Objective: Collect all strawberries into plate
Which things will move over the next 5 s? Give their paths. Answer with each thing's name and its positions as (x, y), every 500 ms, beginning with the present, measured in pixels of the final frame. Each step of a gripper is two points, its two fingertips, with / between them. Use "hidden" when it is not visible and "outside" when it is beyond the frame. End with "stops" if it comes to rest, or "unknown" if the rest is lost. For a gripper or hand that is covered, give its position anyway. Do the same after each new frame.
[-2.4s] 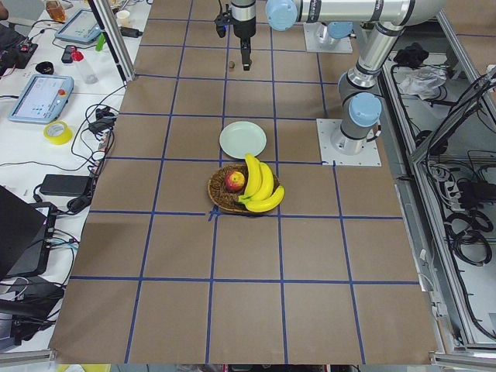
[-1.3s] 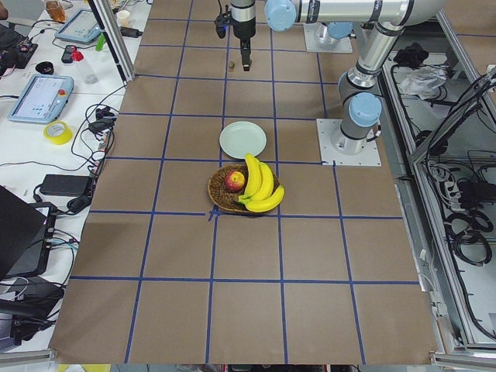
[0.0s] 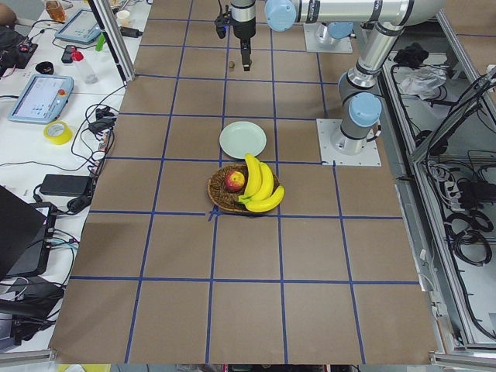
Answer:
red strawberry: (232, 64) (232, 64) (232, 64) (232, 64) (232, 64) (232, 64) (231, 63) (236, 73) (247, 90) (252, 96) (255, 96)
robot's right gripper: outside (226, 21)/(227, 11) (225, 55)/(229, 45) (228, 70)/(233, 59) (229, 69)/(234, 60) (233, 69)/(235, 64) (231, 65)/(233, 61) (236, 76)/(238, 72) (249, 96)/(250, 92) (250, 100)/(253, 93) (243, 81)/(248, 69)

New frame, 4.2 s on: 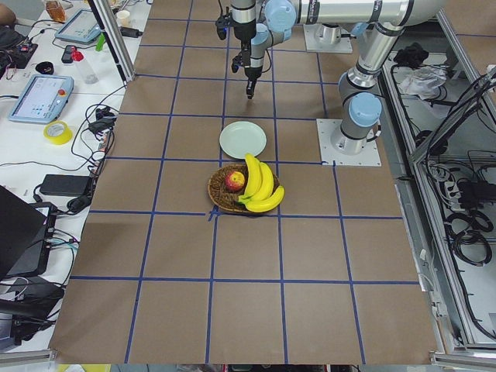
red strawberry: hidden hidden (250, 62) (250, 62) hidden hidden hidden hidden hidden (236, 94) (236, 97)
robot's right gripper: (250, 98)/(252, 94) (249, 99)/(253, 91) (243, 69)/(248, 58) (251, 64)/(253, 53) (249, 67)/(250, 57) (250, 68)/(250, 58) (249, 66)/(249, 61) (239, 61)/(240, 57) (232, 75)/(233, 71) (237, 95)/(238, 91) (237, 97)/(240, 91)

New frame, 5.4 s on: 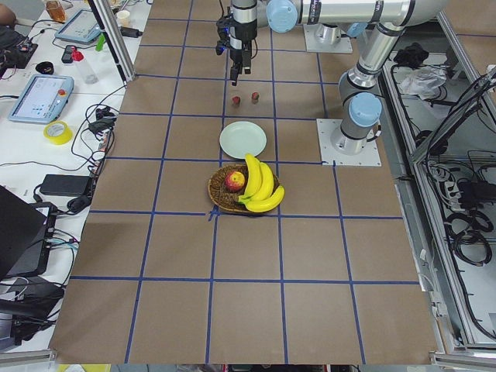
robot's right gripper: (235, 84)/(241, 73) (233, 32)/(236, 22) (242, 23)/(242, 14) (244, 34)/(242, 26) (244, 39)/(241, 31) (243, 38)/(242, 34) (235, 33)/(235, 30) (230, 51)/(231, 48) (234, 78)/(236, 75) (233, 89)/(235, 85) (234, 80)/(238, 70)

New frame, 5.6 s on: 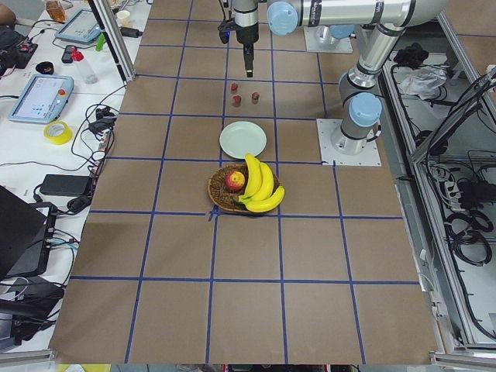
red strawberry: (236, 99) (236, 99) (236, 99) (236, 99) (235, 99) (234, 98) (233, 99) (233, 115) (233, 131) (233, 136) (233, 135)
robot's left gripper: (250, 78)/(250, 64) (246, 86)/(245, 72) (237, 99)/(234, 84) (238, 103)/(235, 88) (237, 107)/(234, 92) (237, 107)/(235, 95) (231, 101)/(230, 96) (222, 111)/(222, 106) (228, 137)/(228, 131) (236, 144)/(237, 139) (232, 143)/(233, 128)
robot's right gripper: (230, 5)/outside outside outside outside outside outside outside stops

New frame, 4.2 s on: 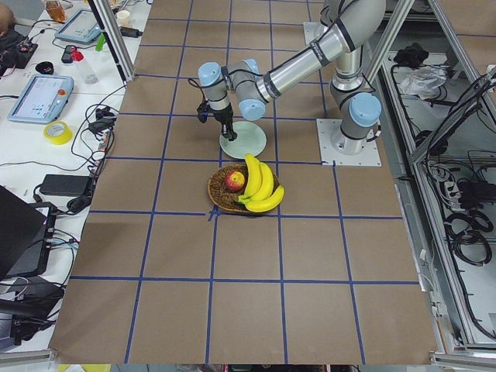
red strawberry: hidden hidden hidden hidden hidden (234, 87) (232, 87) (226, 86) (229, 102) (235, 122) (241, 141)
robot's left gripper: (232, 140)/(232, 135) (236, 145)/(237, 138) (228, 135)/(229, 119) (224, 107)/(222, 92) (228, 90)/(222, 75) (234, 92)/(226, 78) (235, 91)/(232, 86) (227, 90)/(225, 85) (221, 103)/(220, 98) (232, 134)/(232, 130) (239, 144)/(238, 137)

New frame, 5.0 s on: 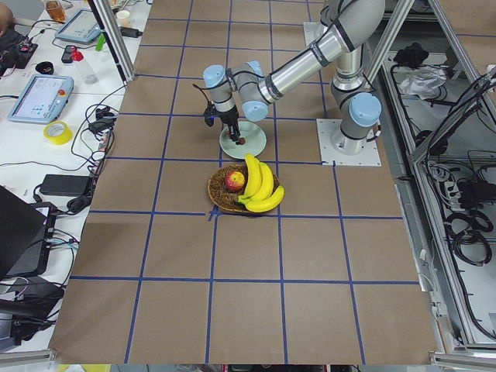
red strawberry: hidden hidden (255, 96) (255, 96) (255, 95) (256, 95) (257, 94) (257, 94) (258, 94) (253, 100) (244, 107)
robot's left gripper: (239, 143)/(238, 138) (230, 125)/(227, 110) (240, 94)/(235, 81) (251, 97)/(245, 84) (254, 100)/(248, 89) (251, 95)/(250, 95) (244, 93)/(244, 92) (256, 98)/(251, 90) (260, 101)/(254, 90) (259, 97)/(257, 93) (245, 96)/(243, 91)

